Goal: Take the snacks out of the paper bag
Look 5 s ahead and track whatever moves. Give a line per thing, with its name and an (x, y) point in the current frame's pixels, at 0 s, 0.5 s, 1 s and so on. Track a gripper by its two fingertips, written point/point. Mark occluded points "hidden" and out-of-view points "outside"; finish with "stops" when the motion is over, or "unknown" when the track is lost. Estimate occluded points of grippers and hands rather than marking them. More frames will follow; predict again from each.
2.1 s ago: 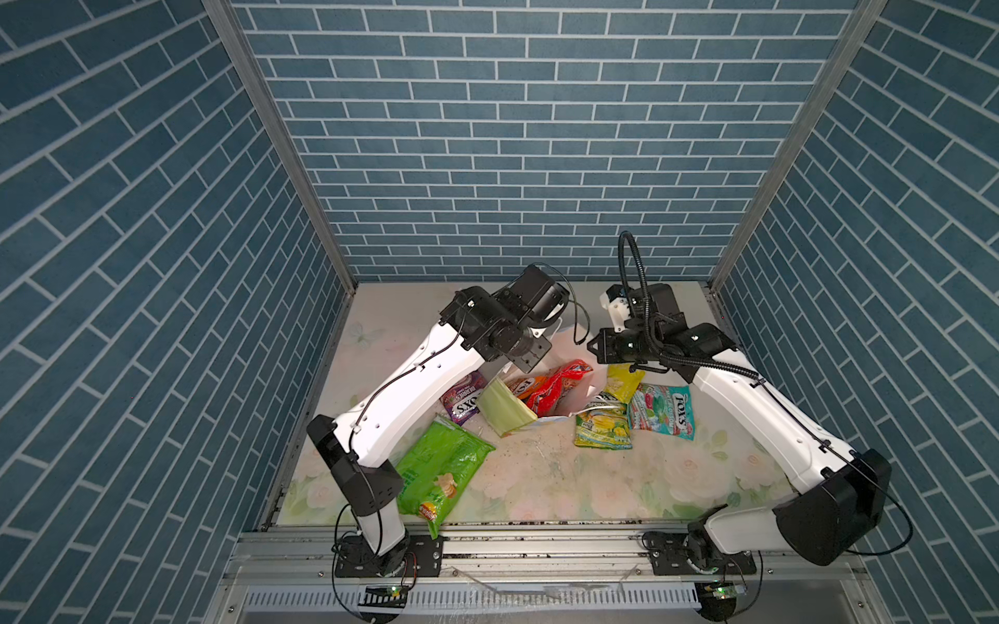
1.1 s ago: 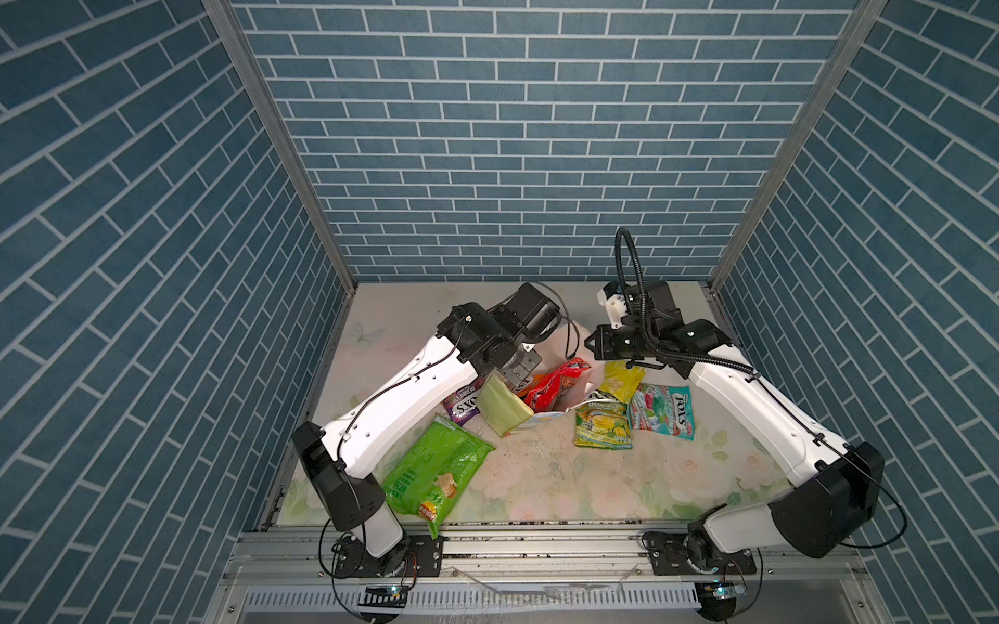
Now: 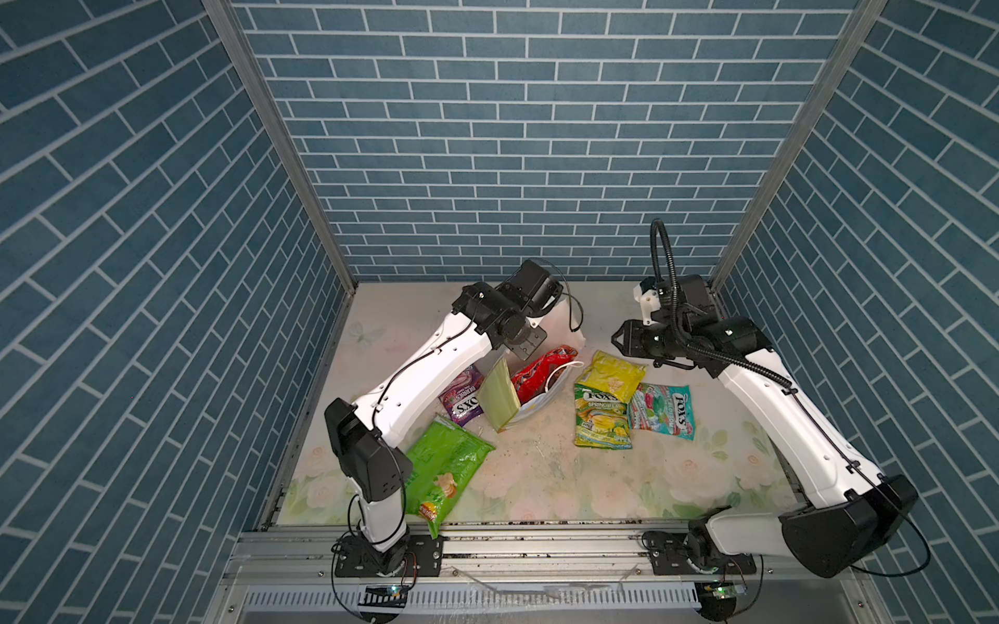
paper bag: (529, 363) (540, 362) (540, 362) (541, 365) (544, 377) (546, 392) stops
orange Fox's candy packet: hidden (535, 374) (536, 375) (538, 376) (544, 384) (549, 393) hidden hidden hidden (559, 399) (559, 399)
red snack bag: (542, 374) (553, 384) (553, 385) (555, 388) (562, 394) (570, 401) stops
robot's left gripper: (522, 334)/(522, 335) (527, 318)/(527, 318) (527, 318)/(527, 318) (529, 319)/(530, 319) (532, 342)/(532, 342) (544, 364)/(544, 364) (564, 385)/(565, 386) (566, 388)/(566, 388) (566, 390)/(566, 390) (559, 384)/(559, 385) (559, 385)/(559, 385)
robot's right gripper: (612, 340)/(627, 341) (626, 344)/(638, 346) (627, 345)/(637, 347) (588, 360)/(595, 360) (571, 412)/(578, 412) (590, 414)/(597, 416) (597, 411)/(604, 414) (593, 407)/(602, 412) (582, 403)/(592, 409) (579, 407)/(589, 412) (573, 407)/(582, 412)

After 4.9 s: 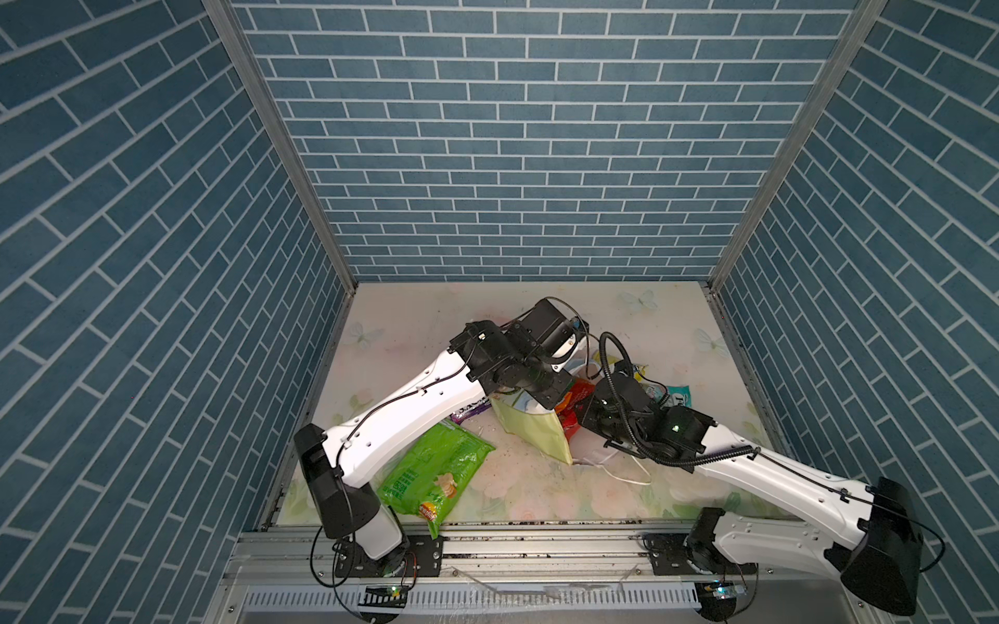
robot's right gripper: (574, 407)/(584, 412) (575, 409)/(576, 409) (578, 411)/(578, 411) (586, 420)/(588, 422) (578, 386)/(582, 388) (562, 397)/(566, 399) (561, 402)/(567, 405) (559, 403)/(565, 406) stops

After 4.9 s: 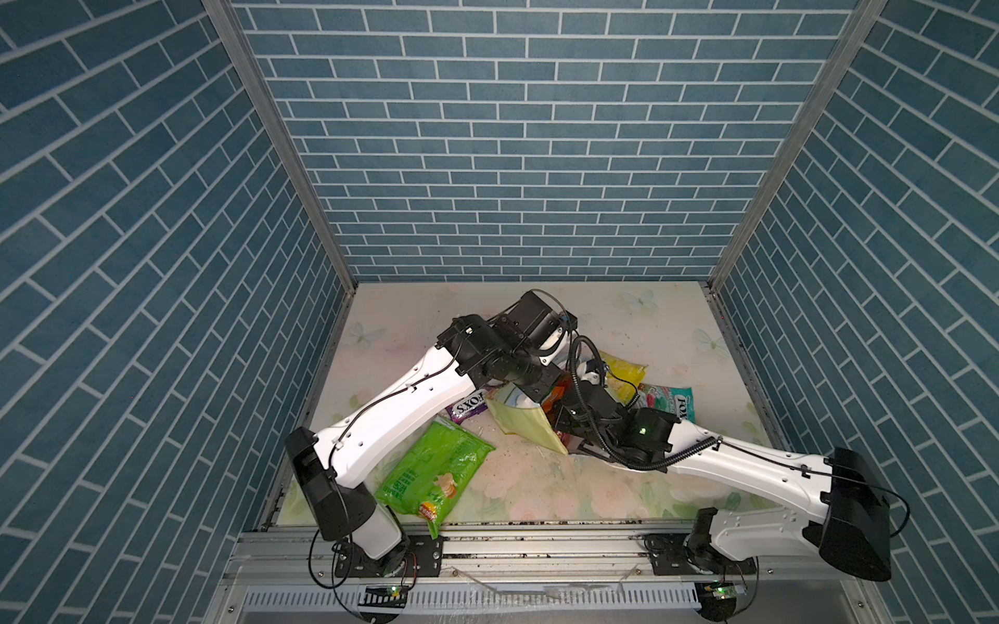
robot's right gripper: (553, 406)/(559, 408) (556, 402)/(562, 404) (581, 408)/(586, 409) (568, 428)/(571, 429) (566, 434)/(568, 435) (571, 412)/(573, 413) (555, 400)/(559, 401) (554, 400)/(561, 403) (547, 397)/(554, 400) (548, 394)/(548, 394) (562, 392)/(562, 392)

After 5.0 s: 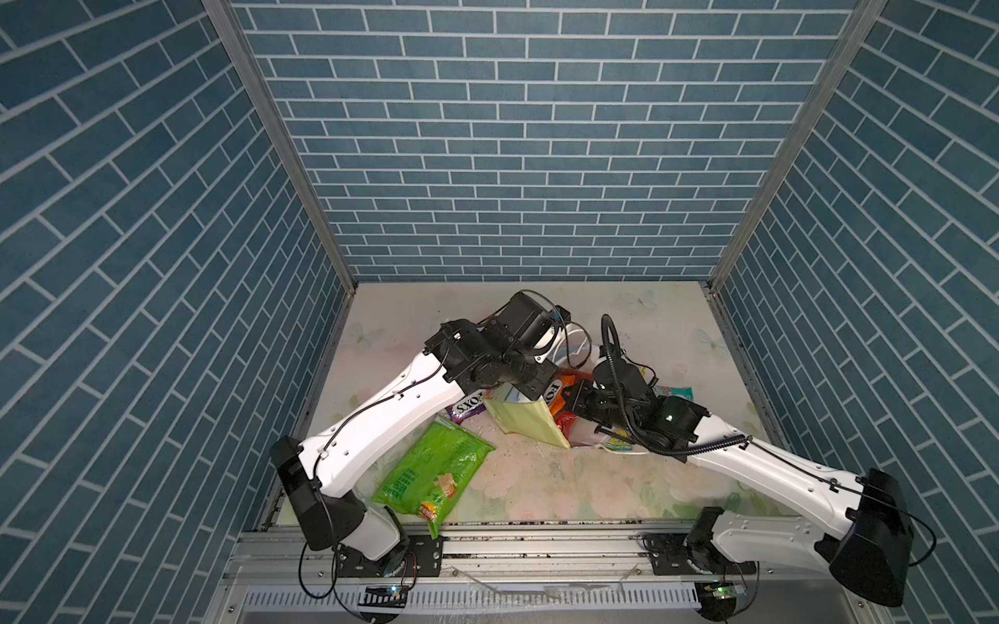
orange Fox's candy packet: (554, 396) (562, 398) (565, 396) (576, 391) (617, 375) (678, 365) (691, 373) (679, 374) (673, 368) (662, 350) (660, 359)
red snack bag: (570, 404) (570, 401) (566, 396) stops
robot's left gripper: (544, 372)/(545, 373) (543, 369)/(545, 370) (536, 360)/(538, 361) (532, 354)/(534, 355) (531, 354)/(533, 355) stops
robot's right gripper: (563, 392)/(563, 392) (574, 397)/(575, 397) (582, 397)/(582, 397) (589, 381)/(589, 381) (623, 354)/(623, 354) (691, 338)/(691, 338) (704, 350)/(704, 350) (695, 358)/(695, 358) (686, 353)/(686, 353) (676, 334)/(676, 334) (669, 341)/(669, 341)

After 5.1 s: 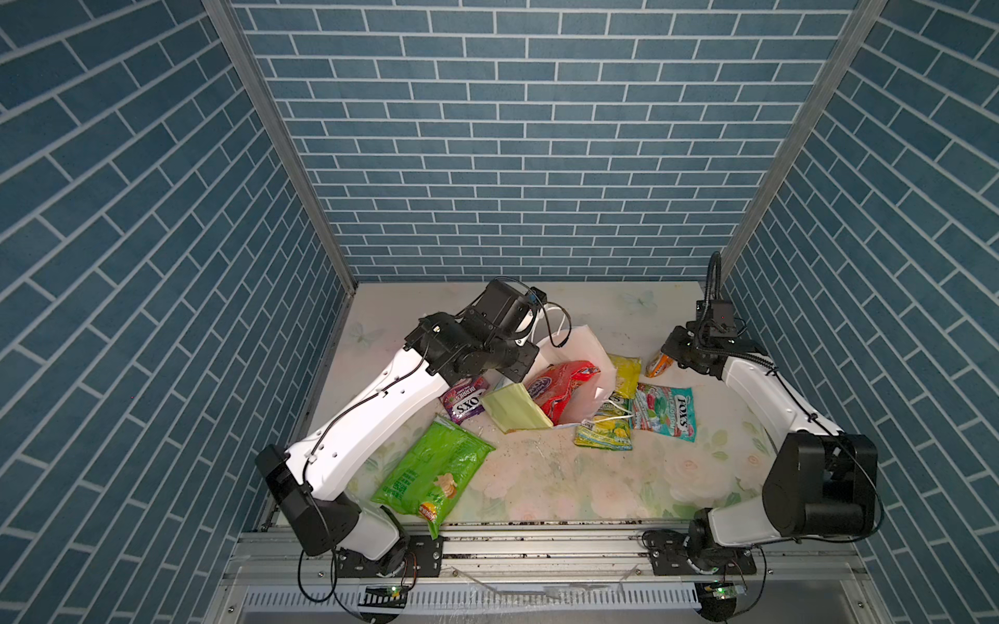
paper bag: (545, 379) (545, 379) (543, 377) (542, 376) (540, 371) (541, 367) (552, 383) (557, 403) (562, 417) stops
orange Fox's candy packet: (660, 362) (663, 378) (665, 382) (667, 385) stops
red snack bag: (564, 390) (564, 388) (562, 387) (560, 385) (559, 382) (559, 382) (566, 392) (567, 411) (575, 421) stops
robot's left gripper: (524, 352)/(525, 353) (522, 352)/(524, 354) (521, 353)/(526, 356) (519, 353)/(526, 358) (520, 350)/(520, 351) (530, 334)/(530, 334) (537, 348)/(537, 348) (542, 374)/(543, 374) (550, 392)/(550, 392) (558, 408)/(558, 409) (561, 412)/(561, 412)
robot's right gripper: (671, 347)/(671, 347) (685, 379)/(685, 379) (691, 388)/(691, 388) (691, 390)/(696, 394) (697, 374)/(703, 377) (657, 354)/(662, 356) (615, 376)/(618, 377) (578, 409)/(582, 410) (587, 422)/(592, 424) (590, 427)/(596, 430) (583, 434)/(590, 437)

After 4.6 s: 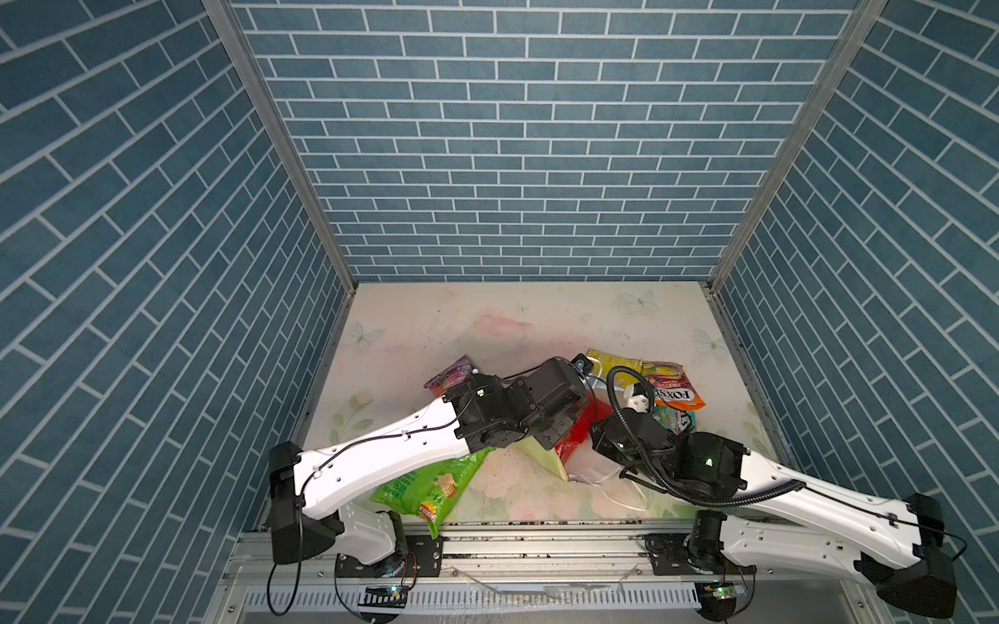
paper bag: (565, 423) (564, 421) (562, 420) (556, 413) (548, 403) (545, 398) (543, 396) (542, 395) (540, 393) stops
red snack bag: (581, 426) (578, 425) (575, 425) (567, 422) (560, 420) (558, 415) (557, 407) (556, 401) (558, 396) (568, 388) (599, 379)
robot's left gripper: (558, 409)/(559, 409) (562, 412)/(562, 412) (561, 410)/(561, 410) (553, 398)/(553, 398) (544, 388)/(544, 388) (541, 383)/(541, 383) (541, 380)/(541, 380) (538, 376)/(538, 376) (536, 375)/(536, 375) stops
robot's right gripper: (590, 427)/(596, 431) (583, 435)/(589, 438) (580, 435)/(581, 435) (572, 425)/(572, 425) (571, 413)/(571, 413) (570, 403)/(570, 403) (568, 390)/(568, 390) (562, 378)/(562, 378) (564, 373)/(564, 373) (577, 360)/(578, 360) (599, 353)/(599, 353)

